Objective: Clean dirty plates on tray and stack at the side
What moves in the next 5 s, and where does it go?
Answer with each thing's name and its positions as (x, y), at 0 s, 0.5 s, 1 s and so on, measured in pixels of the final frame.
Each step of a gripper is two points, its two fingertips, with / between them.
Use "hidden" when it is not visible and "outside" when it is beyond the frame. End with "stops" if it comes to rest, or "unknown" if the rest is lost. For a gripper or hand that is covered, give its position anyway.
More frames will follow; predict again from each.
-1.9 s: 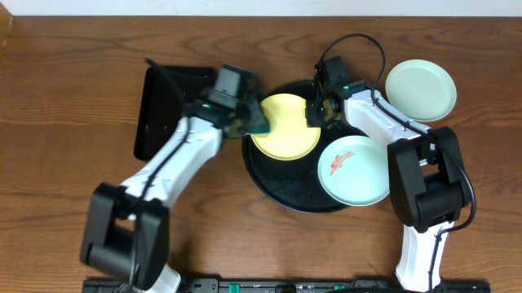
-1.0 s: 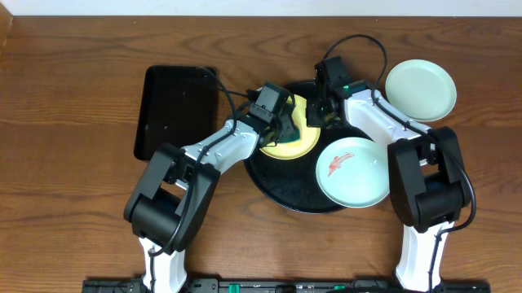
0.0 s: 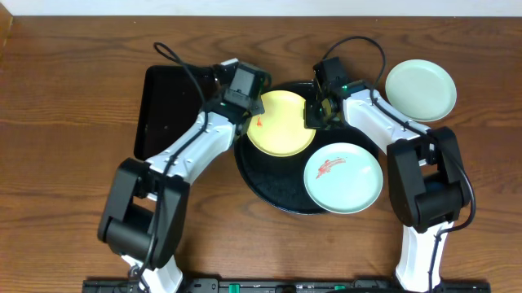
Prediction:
light blue plate: (343, 177) (343, 178) (343, 179) (339, 180) (336, 181) (336, 181) (336, 181) (328, 183) stops
green and yellow sponge: (249, 99) (277, 117) (275, 126) (267, 119) hidden (278, 98) (272, 113) (261, 95) (256, 70) (272, 94) (269, 90)
robot's left gripper: (240, 97)/(243, 96) (278, 117)/(281, 117) (269, 124)/(272, 124) (254, 106)/(257, 106) (249, 84)/(252, 84) (279, 102)/(282, 102) (265, 111)/(267, 111) (254, 91)/(257, 91) (247, 69)/(250, 68) (271, 99)/(274, 98) (269, 97)/(271, 96)

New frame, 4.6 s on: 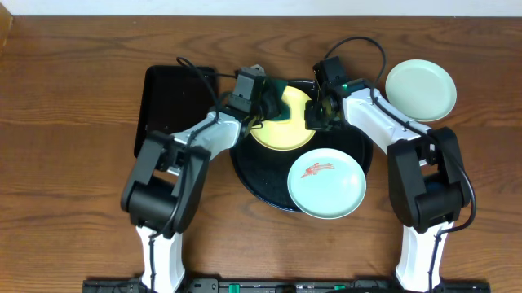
yellow plate: (281, 118) (282, 117) (283, 117) (285, 114) (292, 101) (299, 88) (307, 81) (307, 80) (370, 64) (420, 57) (419, 79)
green and yellow sponge: (277, 101) (267, 87) (258, 74) (244, 66) (207, 84) (170, 102) stops
robot's left gripper: (274, 101)/(277, 100) (266, 93)/(269, 93) (260, 78)/(263, 78) (237, 57)/(241, 56) (180, 79)/(183, 78) (154, 96)/(157, 94) (157, 97)/(159, 96) stops
robot's right gripper: (316, 124)/(316, 124) (317, 125)/(317, 125) (317, 125)/(317, 125) (318, 125)/(318, 125) (327, 120)/(327, 120) (330, 68)/(330, 68) (310, 54)/(310, 54) (308, 51)/(308, 51) (375, 39)/(375, 39) (481, 72)/(481, 72) (447, 93)/(461, 103)

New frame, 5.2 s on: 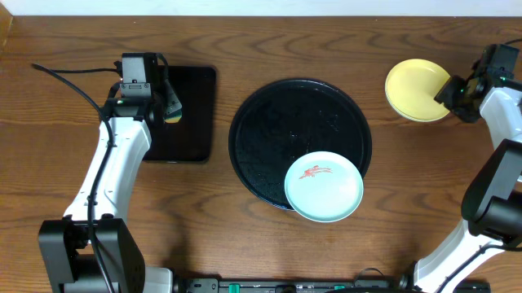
light blue plate: (324, 186) (324, 186) (324, 186) (324, 186) (311, 184) (304, 169) (304, 148) (302, 133) (298, 136) (306, 139) (301, 137)
green and yellow sponge: (171, 105) (172, 105) (173, 105) (174, 105) (174, 105) (189, 102) (211, 98) (238, 96) (271, 105) (289, 118) (291, 123)
robot's left gripper: (157, 99)/(160, 98) (160, 99)/(163, 98) (161, 99)/(164, 98) (161, 99)/(164, 98) (161, 99)/(164, 98) (161, 99)/(164, 98) (189, 96)/(192, 95) (234, 90)/(237, 90) (271, 108)/(273, 107) (284, 113)/(287, 113) (293, 118)/(295, 117)
robot's right gripper: (438, 95)/(454, 107) (382, 126)/(393, 131) (335, 169)/(372, 191) (332, 208)/(351, 226) (335, 213)/(335, 213) (327, 159)/(327, 159) (324, 134)/(324, 134) (335, 143)/(335, 143) (326, 142)/(326, 142) (347, 151)/(347, 151) (337, 136)/(337, 136)

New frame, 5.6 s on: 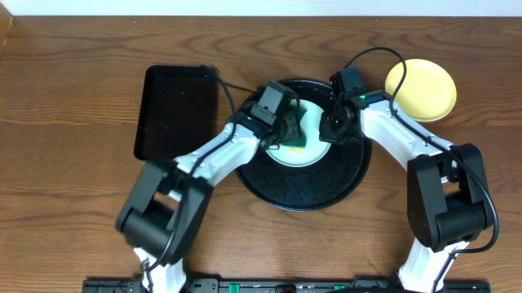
green and yellow sponge: (293, 129) hidden hidden (286, 113) (292, 131) hidden (281, 102) (299, 126) (283, 125) (259, 105) (249, 88)
robot's left gripper: (290, 128)/(293, 127) (286, 130)/(289, 129) (255, 99)/(258, 99) (294, 112)/(297, 112) (278, 130)/(281, 130) (254, 105)/(257, 105) (288, 103)/(291, 103) (294, 132)/(296, 132) (272, 120)/(274, 120) (255, 108)/(258, 108) (244, 84)/(247, 84)

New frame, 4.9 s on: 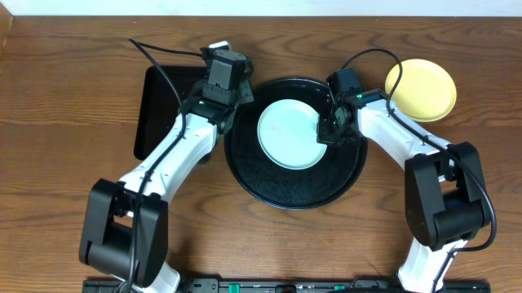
light blue plate: (293, 134) (294, 135) (295, 132) (288, 126) (282, 123) (281, 123) (295, 115) (303, 90) (305, 76) (305, 79) (303, 85)
green and yellow sponge: (240, 85) (276, 107) (288, 125) (269, 114) hidden hidden (191, 105) (184, 105) stops
robot's left gripper: (233, 79)/(236, 78) (274, 109)/(277, 108) (286, 131)/(289, 131) (257, 117)/(260, 117) (215, 80)/(218, 79) (178, 94)/(181, 92) (178, 95)/(180, 94) (166, 97)/(169, 95) stops
robot's right gripper: (328, 139)/(328, 139) (328, 138)/(328, 138) (341, 137)/(341, 137) (334, 136)/(343, 136) (316, 123)/(335, 124) (314, 127)/(320, 127) (328, 119)/(328, 119) (328, 73)/(328, 73) (314, 52)/(314, 52) (313, 57)/(313, 57) (319, 72)/(319, 72)

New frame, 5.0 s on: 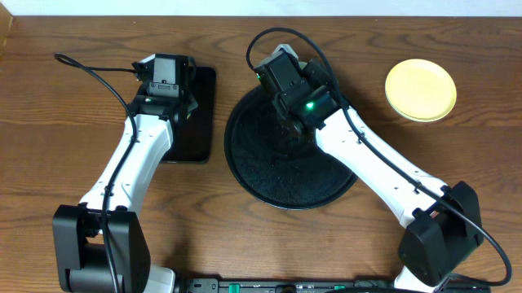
light blue plate: (303, 85) (363, 77) (438, 72) (433, 77) (427, 83) (422, 89) hidden hidden (422, 89) stops
robot's left gripper: (165, 99)/(168, 98) (165, 99)/(168, 98) (165, 99)/(168, 98) (165, 99)/(168, 98) (170, 96)/(172, 95) (163, 113)/(183, 101) (131, 86)/(160, 69) (125, 95)/(156, 76) stops
robot's right gripper: (319, 72)/(319, 72) (396, 63)/(396, 63) (476, 87)/(476, 87) (450, 92)/(466, 108) (427, 73)/(446, 87) (356, 77)/(377, 83) (360, 76)/(384, 78) (319, 114)/(367, 101) (320, 117)/(367, 106) (324, 121)/(372, 110) (333, 133)/(377, 126)

